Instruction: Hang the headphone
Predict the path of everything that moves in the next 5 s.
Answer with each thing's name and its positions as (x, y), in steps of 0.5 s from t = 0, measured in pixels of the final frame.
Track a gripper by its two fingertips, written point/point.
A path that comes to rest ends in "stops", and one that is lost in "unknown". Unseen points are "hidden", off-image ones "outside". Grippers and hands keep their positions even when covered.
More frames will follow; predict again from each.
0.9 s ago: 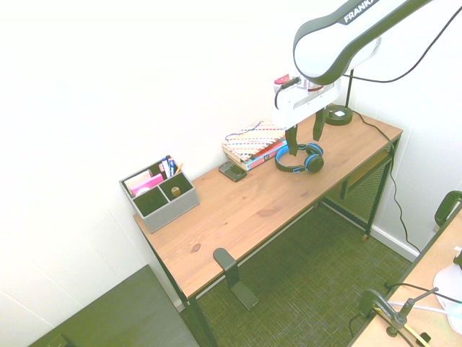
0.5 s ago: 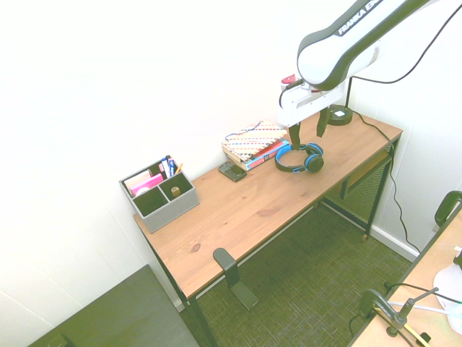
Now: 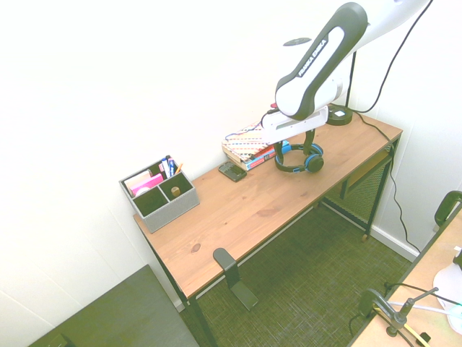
blue and black headphones: (300, 158) (300, 158) (300, 158) (300, 158) (299, 158) (299, 158) (309, 152) (303, 167) (293, 240) (290, 296) (268, 305)
robot gripper: (281, 166)/(305, 155) (275, 174)/(299, 166) (270, 176)/(292, 168) (272, 174)/(288, 168) (275, 171)/(283, 168) (276, 168)/(280, 167) (285, 156)/(289, 155) (278, 178)/(283, 176) (264, 248)/(268, 244) (258, 303)/(261, 299) (238, 313)/(241, 309)

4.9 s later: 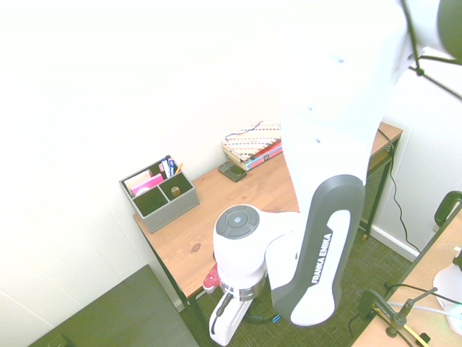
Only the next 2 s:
blue and black headphones: (269, 305) (263, 302) hidden hidden (251, 309)
robot gripper: (239, 314)/(242, 309) (235, 310)/(238, 306) (231, 314)/(243, 299) (232, 302)/(248, 281) (238, 268)/(253, 250)

